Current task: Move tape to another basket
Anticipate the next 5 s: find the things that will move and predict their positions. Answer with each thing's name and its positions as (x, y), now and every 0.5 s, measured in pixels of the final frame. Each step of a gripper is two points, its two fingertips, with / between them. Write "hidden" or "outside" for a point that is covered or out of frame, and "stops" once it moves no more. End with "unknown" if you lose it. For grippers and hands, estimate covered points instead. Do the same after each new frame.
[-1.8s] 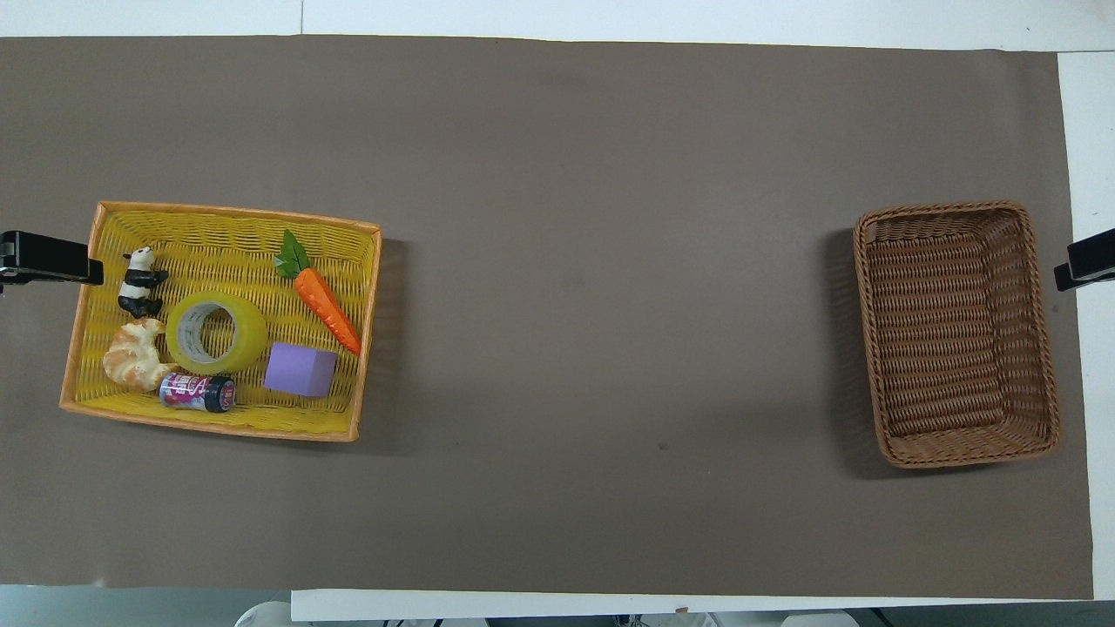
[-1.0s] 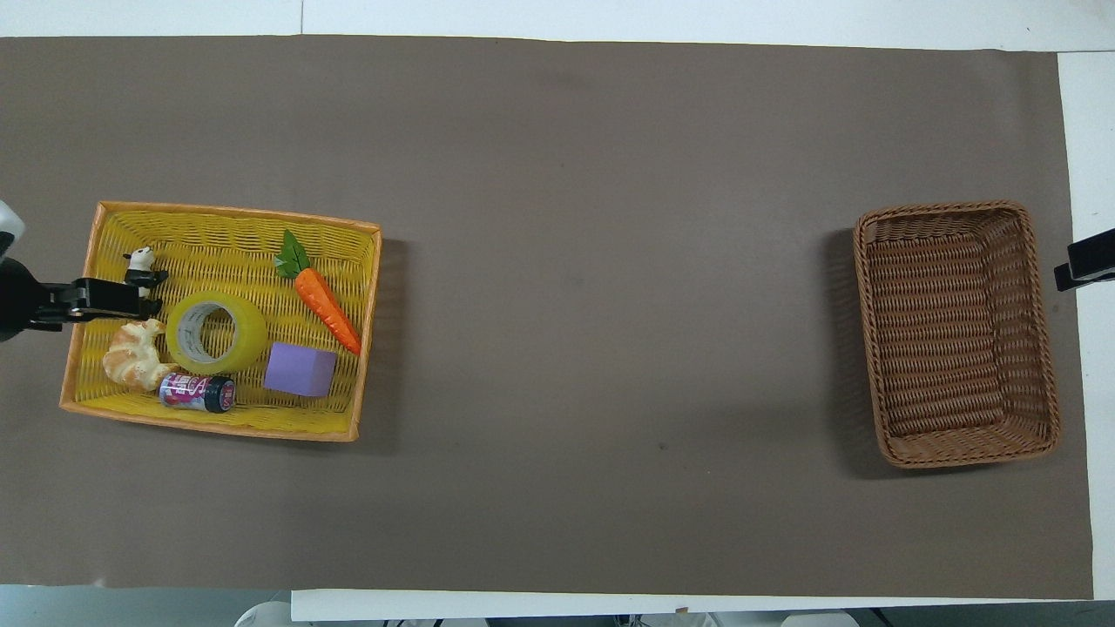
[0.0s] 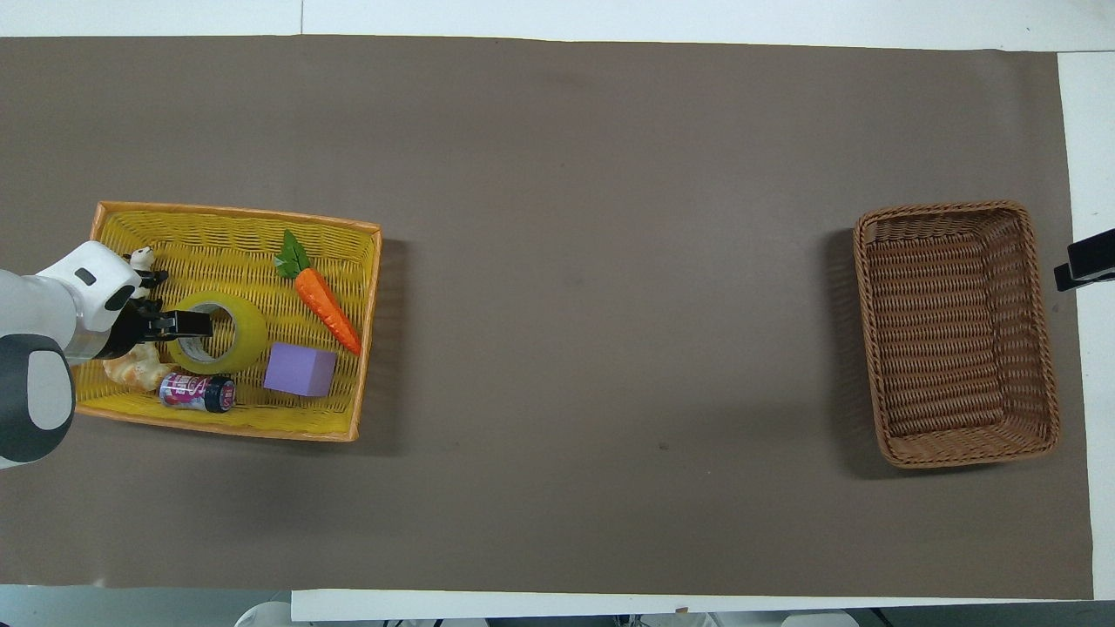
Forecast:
yellow tape roll: (216, 331) (216, 331) (210, 326) (230, 273) (356, 216) (525, 208) (541, 211) (534, 217) (526, 219) stops
robot's left gripper: (203, 326)/(140, 334) (214, 325)/(153, 332) (205, 330)/(175, 332) (149, 270)/(133, 272) (396, 232)/(381, 237) (504, 216)/(490, 223) (518, 223)/(503, 230) (516, 229)/(501, 236) (500, 232)/(485, 239) stops
robot's right gripper: outside/(1064, 278) outside/(1064, 278) outside/(1064, 278) outside/(1064, 278) outside/(1064, 278) outside/(1064, 278) outside/(1055, 276) (996, 269)/(933, 272) (810, 244)/(773, 234) (695, 224)/(662, 208) (617, 214)/(579, 193)

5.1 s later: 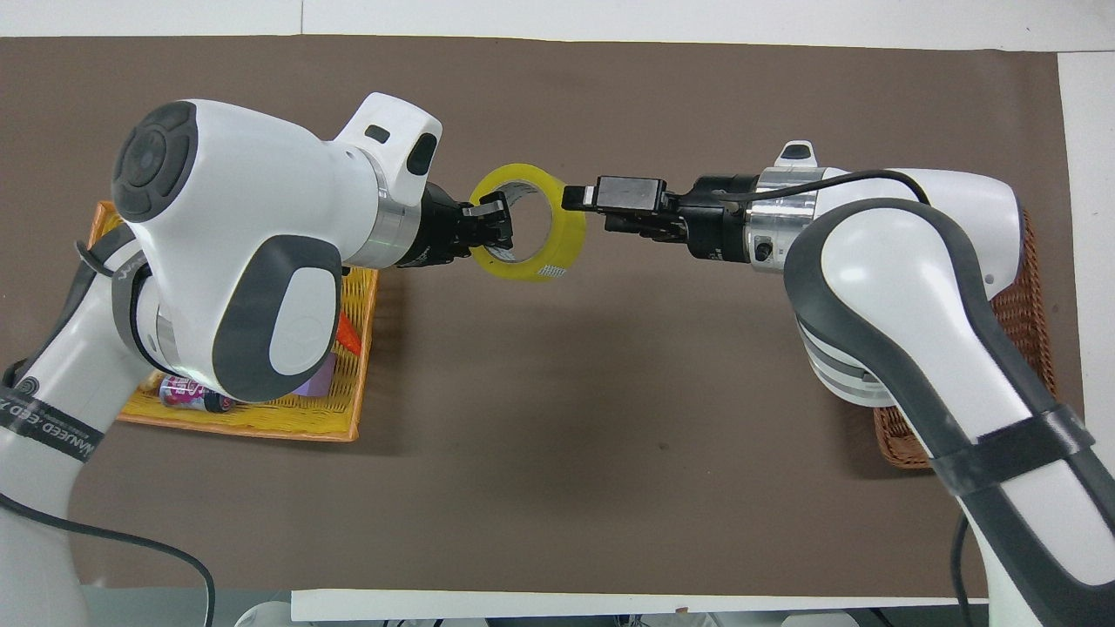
yellow tape roll: (526, 223) (526, 224) (526, 226) (526, 228) (536, 225) (615, 216) (832, 268) (942, 322) (948, 347) stops
robot's left gripper: (503, 235)/(488, 242) (503, 236)/(488, 242) (503, 238)/(488, 245) (503, 241)/(487, 248) (511, 233)/(466, 255) (349, 220)/(282, 263) (151, 209)/(82, 256) (140, 242)/(55, 260) (124, 244)/(39, 259) (93, 247)/(6, 264) (97, 251)/(8, 266)
robot's right gripper: (607, 219)/(568, 199) (588, 229)/(548, 203) (569, 229)/(541, 212) (565, 230)/(540, 216) (574, 227)/(551, 213) (652, 221)/(637, 206) (864, 266)/(858, 259) (977, 323)/(978, 318) (973, 344)/(970, 342) (957, 344)/(953, 344) (997, 332)/(986, 335)

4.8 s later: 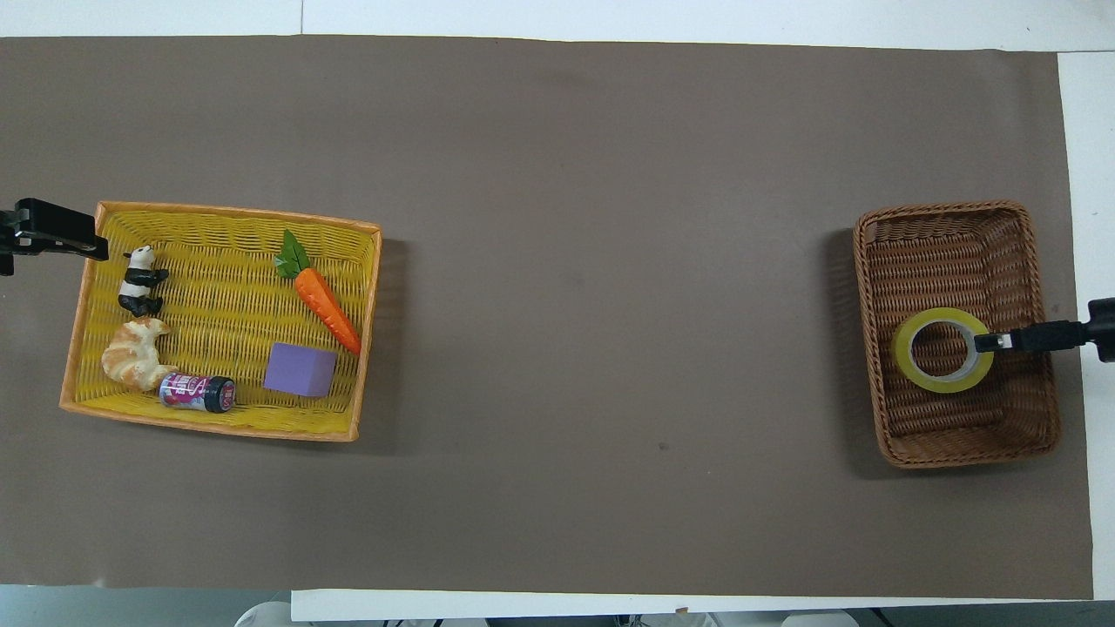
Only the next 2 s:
robot's right gripper: (982, 341)/(973, 342) (1049, 305)/(1017, 318) outside/(1064, 293) outside/(1086, 305) outside/(1078, 303)

